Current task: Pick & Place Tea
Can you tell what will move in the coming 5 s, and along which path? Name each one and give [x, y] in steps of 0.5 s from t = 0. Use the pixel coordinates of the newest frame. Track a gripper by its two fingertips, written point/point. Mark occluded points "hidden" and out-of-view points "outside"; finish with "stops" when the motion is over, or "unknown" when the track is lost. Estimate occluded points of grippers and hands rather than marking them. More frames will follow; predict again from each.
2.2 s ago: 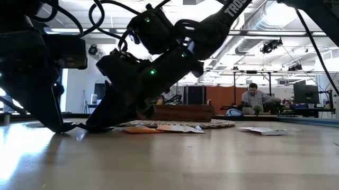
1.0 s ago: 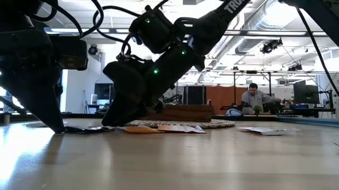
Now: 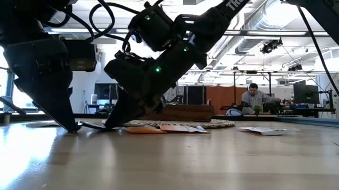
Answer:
orange tea packet: [144, 129] [148, 130] [150, 130] [150, 130] [150, 130] [150, 130] [150, 130] [150, 130] [150, 130] [150, 130] [153, 128]
orange and white tea packet: [183, 129] [186, 129] [187, 129] [187, 129] [187, 129] [187, 129] [187, 129] [187, 129] [187, 129] [187, 129] [191, 129]
robot's left gripper: [68, 141]/[68, 141] [60, 144]/[59, 144] [63, 143]/[61, 144] [63, 143]/[61, 143] [62, 143]/[60, 144] [64, 97]/[63, 94] [88, 118]/[90, 113] [87, 121]/[91, 113] [89, 131]/[94, 122] [88, 129]/[90, 119] [90, 127]/[91, 122]
robot's right gripper: [107, 126]/[107, 127] [104, 110]/[108, 110] [111, 131]/[108, 120] [120, 132]/[118, 127] [125, 144]/[125, 143] [121, 133]/[121, 133] [114, 130]/[114, 130] [116, 131]/[116, 131] [117, 131]/[117, 131] [119, 132]/[119, 132] [115, 129]/[115, 129]

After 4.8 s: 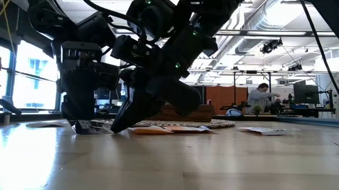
dark tea packet: [96, 127] [112, 119] [127, 111] [129, 109] [129, 108] [129, 110] [139, 113] [163, 92] [173, 97] [174, 101] [174, 102]
orange tea packet: [150, 130] [158, 126] [167, 122] [169, 124] [170, 129] stops
orange and white tea packet: [187, 129] [196, 129] [205, 130] [207, 130] stops
robot's left gripper: [90, 129]/[92, 119] [94, 128]/[94, 127] [119, 113]/[119, 112] [124, 107]/[124, 107] stops
robot's right gripper: [119, 132]/[119, 132] [116, 124]/[115, 122] [152, 97]/[153, 99] [138, 85]/[140, 90] [130, 91]/[132, 97] [132, 95]/[133, 96] [145, 106]/[145, 107] [167, 78]/[167, 78] [173, 92]/[173, 92] [173, 96]/[173, 95] [172, 92]/[172, 90]

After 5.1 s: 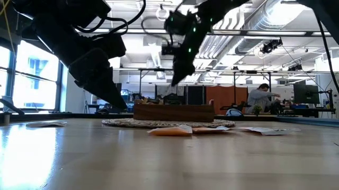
dark tea packet with green print: hidden hidden hidden hidden [314, 145] [248, 137] [208, 132] [186, 142] [183, 140] [149, 134] [136, 128]
orange tea packet: [171, 130] [171, 130] [171, 130] [171, 130] [170, 130] [165, 130] [163, 128] [163, 130] [163, 130] [160, 130] [154, 129]
orange and white tea packet: [208, 129] [208, 129] [208, 129] [208, 129] [207, 129] [204, 128] [204, 120] [202, 129] stops
robot's left gripper: [124, 107]/[125, 107] [124, 108]/[125, 107] [134, 99]/[135, 96] [134, 99]/[136, 95] [135, 98]/[137, 95] [133, 99]/[137, 92] [136, 89]/[138, 77] [132, 90]/[135, 75] [100, 106]/[110, 87] [105, 129]/[116, 112] [112, 127]/[124, 113]
robot's right gripper: [173, 86]/[173, 84] [186, 43]/[184, 46] [309, 56]/[291, 69] outside [292, 154]/[290, 154] [182, 102]/[182, 102] [235, 137]/[235, 137] [211, 131]/[211, 131] [209, 151]/[209, 151] [176, 143]/[176, 143] [156, 126]/[156, 126]

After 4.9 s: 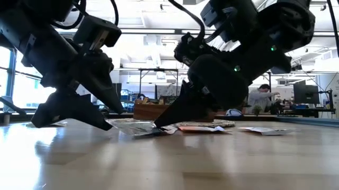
dark tea packet with green print: [137, 128] [136, 129] [136, 130] [137, 128] [124, 122] [131, 111] [154, 89] [162, 80] [165, 74] [169, 80] [171, 84]
robot's left gripper: [109, 127]/[121, 112] [122, 127]/[133, 114] [112, 133]/[123, 120] [113, 131]/[113, 130] [105, 102]/[105, 102] [111, 101]/[111, 101] [136, 81]/[136, 81] [145, 70]/[145, 70] [146, 71]/[146, 71] [146, 70]/[146, 70] [153, 76]/[153, 75]
robot's right gripper: [157, 125]/[157, 125] [156, 130]/[156, 130] [161, 136]/[161, 136] [153, 125]/[153, 125] [147, 99]/[147, 99] [143, 63]/[144, 68] [147, 63]/[147, 77] [150, 76]/[150, 80] [150, 76]/[150, 76] [153, 83]/[154, 83] [159, 93]/[159, 94]

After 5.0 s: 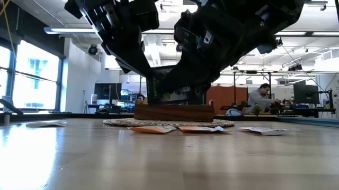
dark tea packet with green print: [171, 84] [174, 88] [174, 92] [177, 45] [178, 41] [169, 45] [166, 46] [165, 41] [165, 41] [163, 49] [168, 72]
robot's left gripper: [153, 76]/[153, 75] [154, 75]/[154, 74] [147, 89]/[144, 82] [127, 57]/[126, 48] [136, 33]/[134, 23] [143, 63]/[141, 56] [153, 37]/[153, 27] [164, 37]/[164, 28] [164, 33]/[164, 33] [162, 43]/[162, 43] [165, 73]/[165, 73]
robot's right gripper: [159, 93]/[159, 94] [160, 96]/[161, 97] [161, 99]/[161, 99] [165, 51]/[165, 52] [175, 41]/[175, 41] [155, 44]/[155, 44] [156, 49]/[156, 50] [154, 39]/[154, 39] [154, 38]/[155, 42] [164, 79]/[166, 84] [175, 97]/[174, 100]

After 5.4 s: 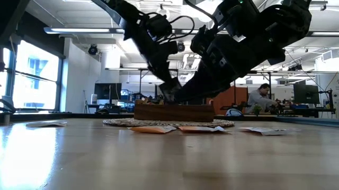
dark tea packet with green print: [171, 91] [170, 96] [169, 99] stops
robot's left gripper: [173, 86]/[173, 86] [168, 88]/[168, 88] [170, 86]/[171, 87] [168, 92]/[169, 93] [180, 89]/[181, 90] [173, 82]/[173, 82] [143, 29]/[143, 29] [123, 38]/[123, 38] [122, 42]/[122, 42] [120, 44]/[120, 44] [118, 47]/[118, 47]
robot's right gripper: [175, 98]/[175, 101] [175, 98]/[175, 101] [175, 98]/[175, 101] [175, 98]/[175, 101] [174, 96]/[173, 99] [170, 92]/[170, 93] [179, 106]/[180, 107] [171, 87]/[173, 91] [192, 94]/[194, 97] [218, 89]/[221, 91] [220, 117]/[223, 120]

